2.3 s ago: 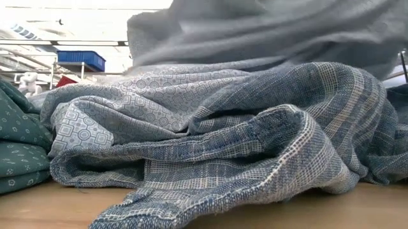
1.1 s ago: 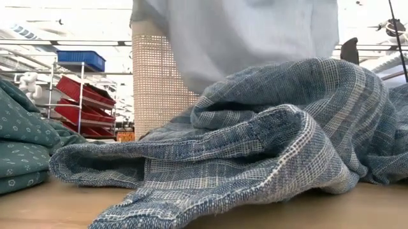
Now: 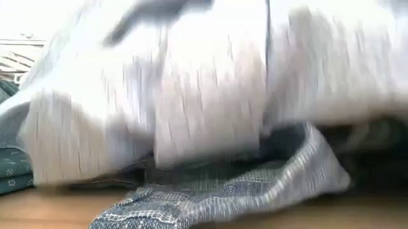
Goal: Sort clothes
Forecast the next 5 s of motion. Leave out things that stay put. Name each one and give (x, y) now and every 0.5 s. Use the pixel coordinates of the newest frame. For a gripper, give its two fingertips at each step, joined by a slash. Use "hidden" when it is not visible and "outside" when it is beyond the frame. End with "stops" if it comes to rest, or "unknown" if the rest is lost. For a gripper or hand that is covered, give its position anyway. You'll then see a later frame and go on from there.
light blue geometric-patterned shirt: (204, 86) (211, 95) (214, 99) (215, 97) (216, 96) (217, 95) (217, 102) (217, 107) (217, 106) (218, 108) (231, 99)
robot's left gripper: outside (232, 14)/(232, 14) outside outside outside outside (273, 9)/(274, 8) (280, 55)/(283, 54) (265, 89)/(265, 93) (258, 115)/(257, 117) (274, 18)/(274, 18)
robot's right gripper: outside (332, 63)/(332, 63) (306, 63)/(305, 64) (299, 107)/(287, 107) (296, 70)/(296, 70) (289, 39)/(289, 39) (324, 79)/(324, 79) (309, 72)/(309, 72) (316, 71)/(316, 71) (311, 66)/(311, 66) (294, 41)/(293, 42)

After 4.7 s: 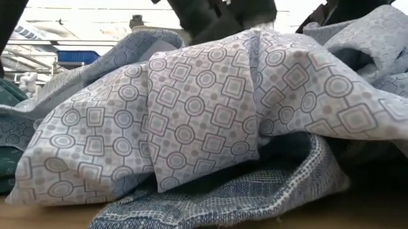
light blue geometric-patterned shirt: (218, 109) (239, 92) (240, 91) (242, 90) (244, 86) (246, 81) (248, 75) (247, 72) (238, 51) (212, 19) (188, 13)
blue striped woven shirt: (261, 153) (260, 153) (260, 152) (260, 152) (259, 150) (258, 147) (257, 144) (255, 142) (257, 139) (263, 134) (263, 134)
robot's left gripper: (262, 98)/(262, 98) (281, 7)/(281, 6) outside (302, 4)/outside (290, 17)/(303, 11) (292, 18)/(306, 9) (291, 20)/(298, 17) (287, 24)/(289, 23) outside outside outside
robot's right gripper: (307, 61)/(307, 61) (283, 18)/(283, 19) (283, 24)/(283, 24) (279, 18)/(279, 18) (268, 14)/(268, 14) outside (264, 0)/(263, 2) outside outside outside outside

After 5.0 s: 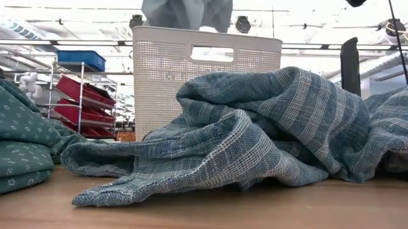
light blue geometric-patterned shirt: (188, 13) (193, 51) (204, 99) (204, 103) (204, 105) (204, 104) (205, 101) stops
robot's left gripper: outside (200, 9)/(202, 8) (218, 64)/(220, 64) (213, 89)/(214, 89) (214, 89)/(216, 89) (215, 88)/(219, 87) (218, 43)/(225, 39) (192, 22)/(196, 14) outside outside outside
robot's right gripper: outside outside outside outside outside outside outside outside (358, 11)/(346, 19) outside (353, 55)/(304, 75)

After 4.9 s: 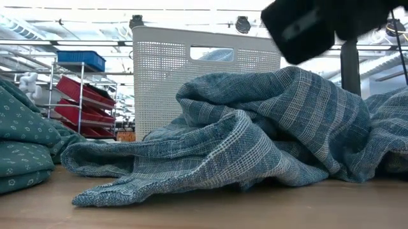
blue striped woven shirt: (263, 134) (262, 143) (266, 132) (278, 91) (296, 102) (296, 102) (290, 95) (289, 89) (287, 89) (286, 92) (284, 105)
robot's left gripper: outside outside outside outside outside outside outside outside (252, 27)/(268, 24) (245, 33)/(258, 33) outside
robot's right gripper: outside/(341, 13) (274, 171)/(231, 157) (258, 172)/(256, 171) outside outside outside outside outside outside outside outside

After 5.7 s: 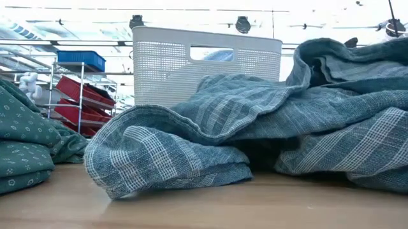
blue striped woven shirt: (280, 124) (280, 124) (279, 116) (284, 97) (313, 67) (316, 83) (322, 118) (319, 130) stops
robot's right gripper: outside (365, 7)/(340, 25) (317, 78)/(306, 75) outside outside outside outside outside outside outside/(396, 38) (402, 90)/(398, 101)

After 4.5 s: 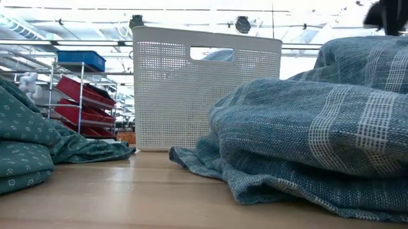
blue striped woven shirt: (319, 130) (319, 130) (320, 124) (325, 117) (331, 122) (331, 124) (332, 124) (333, 125) (322, 96) (301, 71) (260, 65)
robot's left gripper: outside outside outside outside outside (277, 26)/(278, 25) (280, 72)/(292, 69) (272, 112)/(284, 114) (273, 25)/(273, 25) outside outside
robot's right gripper: outside/(396, 38) (402, 90)/(398, 101) (386, 87)/(386, 88) outside outside outside outside outside outside outside outside

